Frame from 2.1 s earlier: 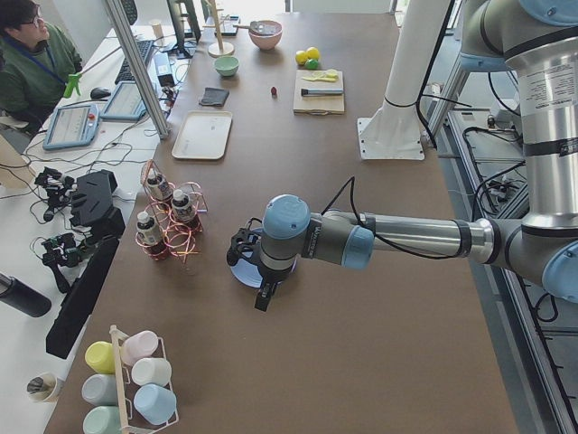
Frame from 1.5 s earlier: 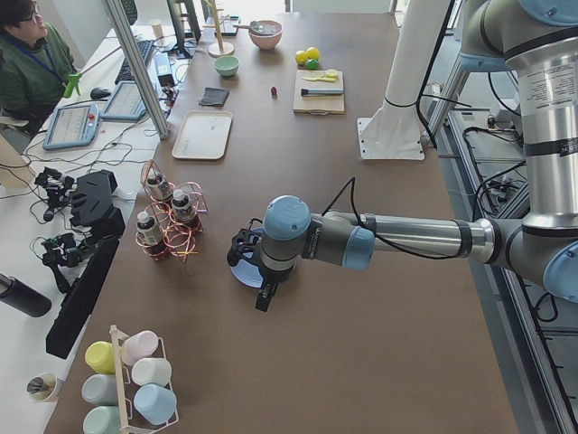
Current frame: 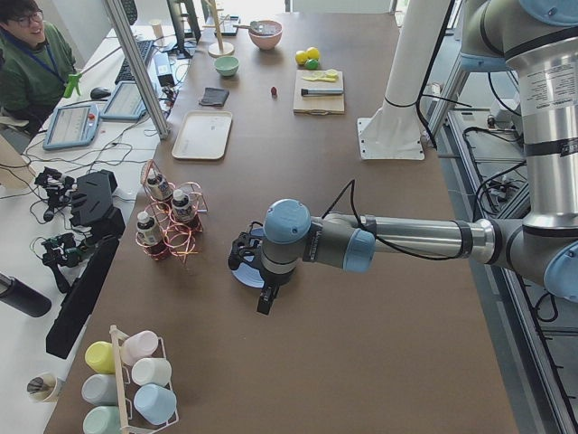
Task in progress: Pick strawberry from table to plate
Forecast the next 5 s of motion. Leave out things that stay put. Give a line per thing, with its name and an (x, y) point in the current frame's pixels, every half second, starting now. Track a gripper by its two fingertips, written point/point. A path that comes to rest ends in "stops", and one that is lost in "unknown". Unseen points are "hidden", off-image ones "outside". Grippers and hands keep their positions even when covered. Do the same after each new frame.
robot's left gripper: (265, 307)/(277, 277) (266, 308)/(277, 277) (265, 308)/(277, 278) (264, 309)/(276, 278) (257, 303)/(270, 273) (253, 303)/(268, 274) (251, 300)/(267, 273) (240, 294)/(252, 267) (239, 297)/(250, 271) (245, 296)/(255, 272) (255, 292)/(259, 282)
robot's right gripper: (287, 7)/outside (288, 7)/(289, 0) (288, 7)/(289, 0) (288, 7)/(289, 0) (288, 7)/(289, 0) (286, 6)/outside (281, 12)/(282, 5) (276, 19)/(277, 13) (273, 30)/(276, 24) stops

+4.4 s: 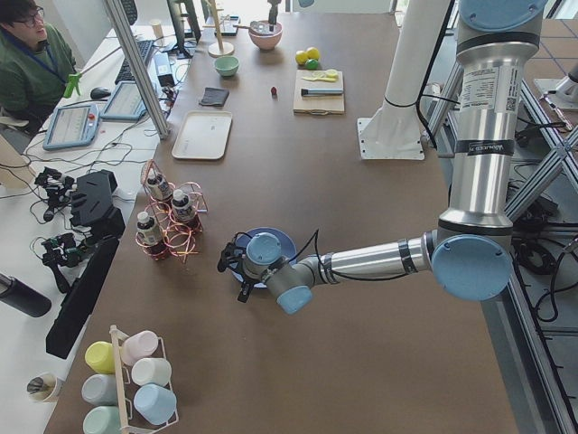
blue plate: (263, 258) (264, 254) (266, 251) (267, 241) (268, 199) (269, 156) (274, 139) (282, 136) (290, 132) stops
robot's left gripper: (243, 295)/(253, 271) (252, 294)/(259, 279) (256, 283)/(257, 281) (239, 249)/(239, 248) (245, 202)/(245, 201) (264, 170)/(264, 169) (272, 150)/(272, 149) (288, 143)/(288, 142) (293, 147)/(293, 146) (292, 151)/(292, 145) (292, 157)/(293, 139)
robot's right gripper: (272, 33)/(275, 27) (271, 34)/(274, 27) (270, 34)/(274, 28) (271, 36)/(274, 29) (270, 44)/(272, 37) (267, 58)/(271, 50) (269, 73)/(272, 64) (272, 82)/(275, 73) (275, 86)/(277, 77) (276, 89)/(278, 80) (274, 93)/(277, 83)

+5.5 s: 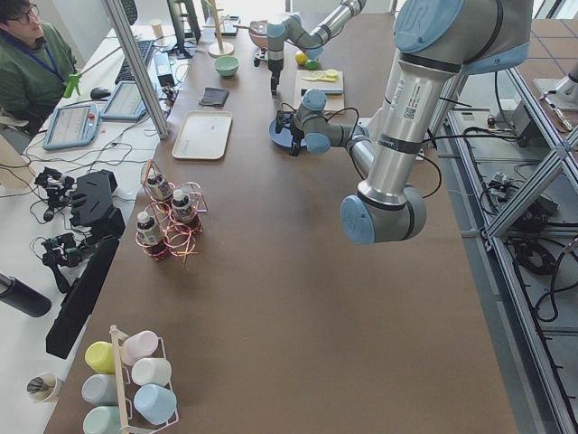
red strawberry: (274, 91) (274, 91) (272, 91) (277, 94) (281, 103) (287, 115) (292, 127) (293, 131) stops
robot's left gripper: (291, 155)/(293, 137) (291, 156)/(294, 138) (283, 156)/(287, 137) (262, 179)/(273, 162) (251, 214)/(266, 195) (248, 241)/(262, 218) (244, 254)/(259, 231) (242, 255)/(257, 232) (241, 254)/(257, 231) (238, 262)/(255, 239) (241, 284)/(258, 258)
robot's right gripper: (274, 96)/(277, 86) (275, 97)/(276, 93) (271, 93)/(272, 90) (275, 95)/(277, 91) (286, 109)/(287, 106) (291, 125)/(292, 121) (292, 134)/(293, 129) (294, 136)/(295, 132) (291, 134)/(292, 123) (278, 104)/(281, 94) (271, 58)/(270, 50)

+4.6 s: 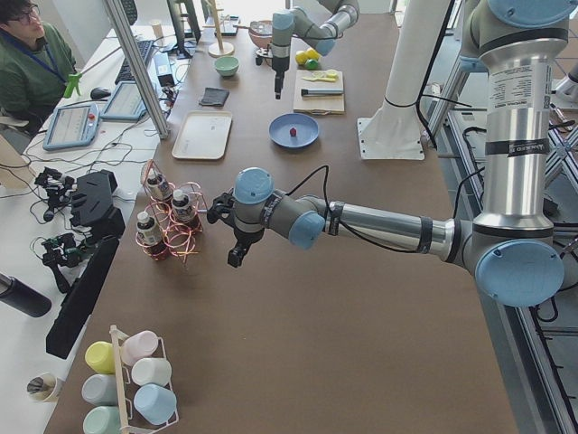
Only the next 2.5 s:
robot's left gripper: (238, 268)/(255, 244) (244, 291)/(261, 265) (260, 317)/(274, 287) (269, 328)/(281, 295) (263, 323)/(276, 291) (262, 322)/(275, 290)
robot's right gripper: (275, 90)/(276, 81) (273, 47)/(271, 40) (288, 22)/(285, 15) (297, 13)/(295, 7) (299, 8)/(299, 2) (299, 7)/(299, 1)

